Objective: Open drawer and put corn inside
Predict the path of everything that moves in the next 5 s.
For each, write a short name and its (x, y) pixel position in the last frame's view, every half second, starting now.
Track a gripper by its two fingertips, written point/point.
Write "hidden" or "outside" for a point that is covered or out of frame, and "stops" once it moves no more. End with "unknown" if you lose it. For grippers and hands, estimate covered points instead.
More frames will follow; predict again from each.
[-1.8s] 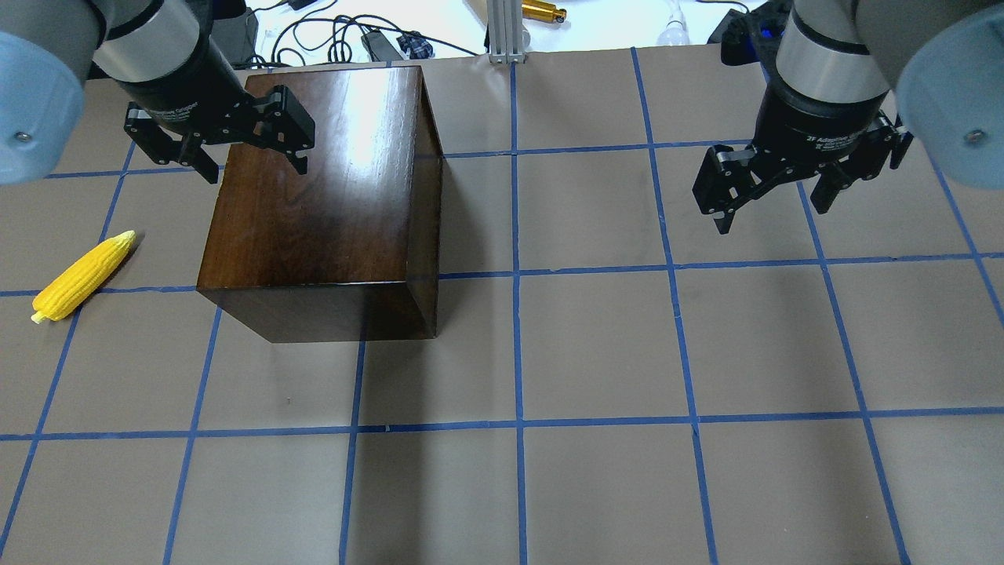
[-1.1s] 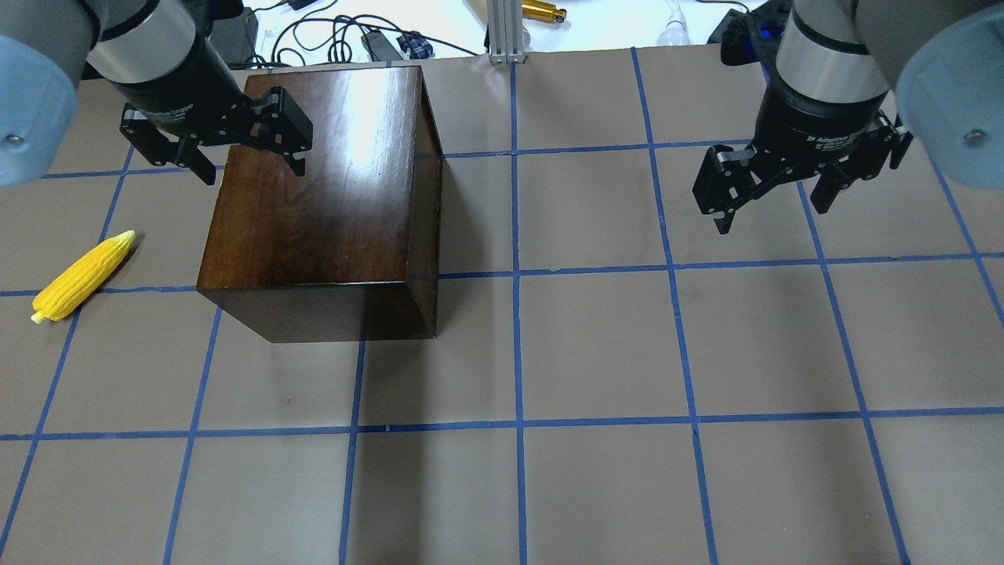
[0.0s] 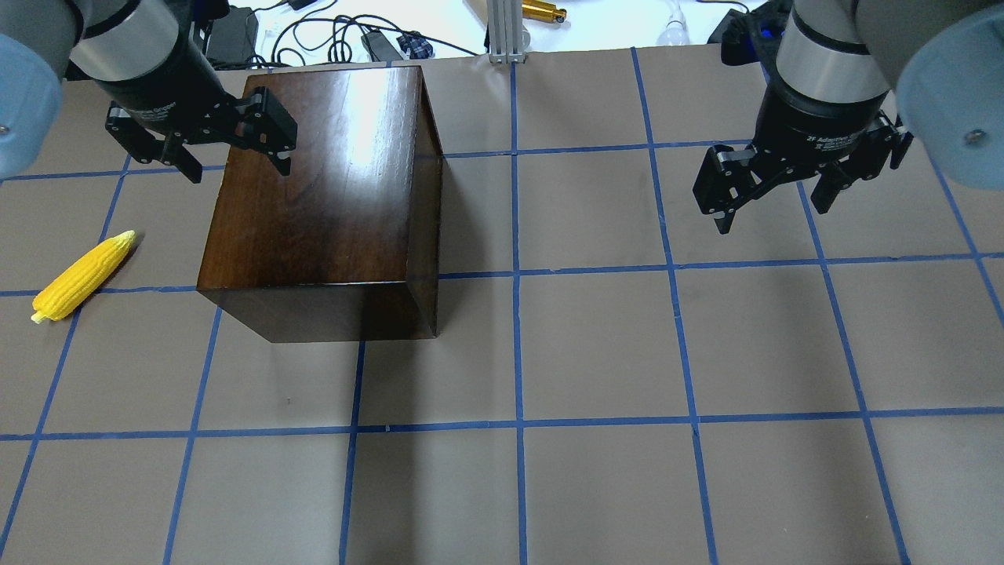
robot's left gripper: (202, 176)/(282, 168) (93, 176)/(171, 167) (12, 196)/(85, 190) (52, 215)/(114, 208) (94, 228)/(149, 220) (147, 214)/(191, 202) (178, 207)/(217, 193) (193, 209)/(232, 195) (201, 216)/(239, 203) stops

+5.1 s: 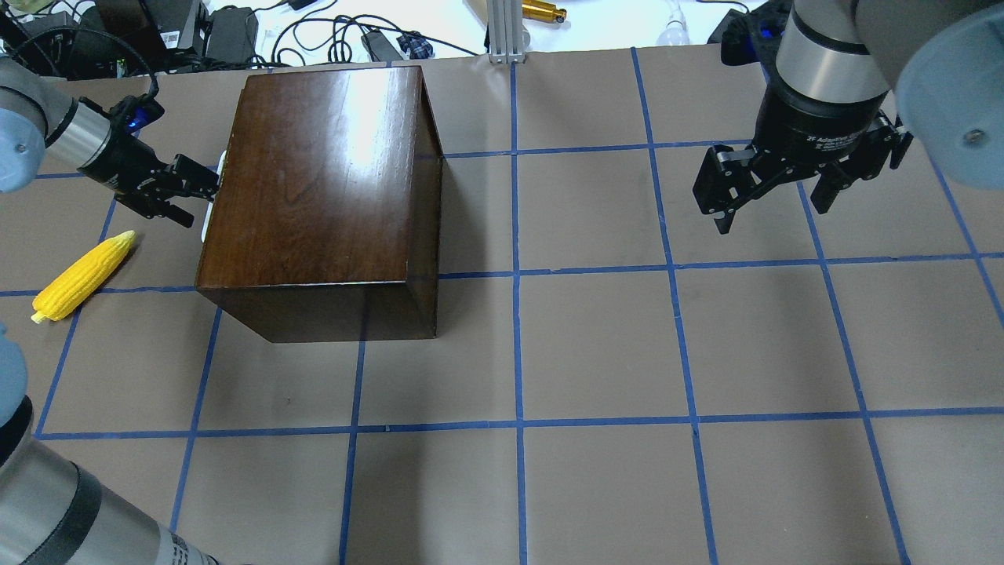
wooden drawer: (306, 202) (286, 204) (267, 206) (251, 206) (241, 207) (236, 207) stops
robot's left gripper: (195, 223)/(232, 208) (173, 228)/(210, 211) (156, 233)/(193, 215) (136, 239)/(172, 219) (123, 242)/(159, 221) (118, 243)/(154, 222) (112, 244)/(149, 223) (94, 231)/(133, 209) (38, 225)/(87, 214) (23, 239)/(72, 243) (42, 264)/(86, 269)

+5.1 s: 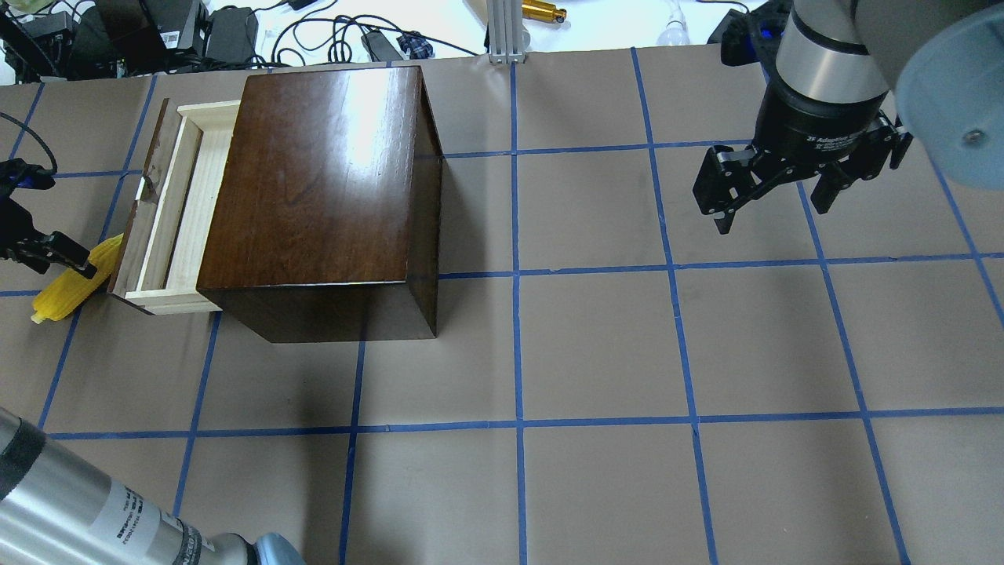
yellow corn cob: (83, 276) (82, 275) (78, 274) (75, 273) (72, 271) (56, 248) (40, 206) (83, 163) (149, 156) (174, 180) (197, 202)
robot's left gripper: (48, 269)/(91, 273) (58, 279)/(101, 283) (60, 279)/(102, 282) (75, 281)/(94, 283) (77, 281)/(92, 282) (61, 263)/(76, 265) (40, 217)/(55, 218) (88, 174)/(105, 173) (156, 167)/(174, 164) (157, 173)/(191, 167) (137, 169)/(199, 159)

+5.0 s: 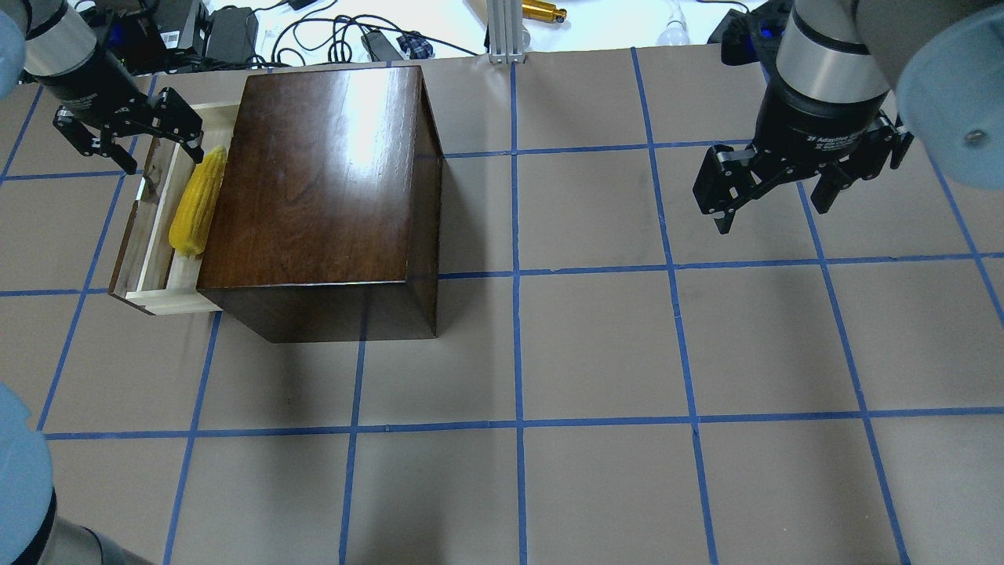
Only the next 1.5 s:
robot's left gripper: (137, 169)/(199, 159) (153, 147)/(219, 134) (218, 141)/(292, 131) (238, 188)/(318, 180)

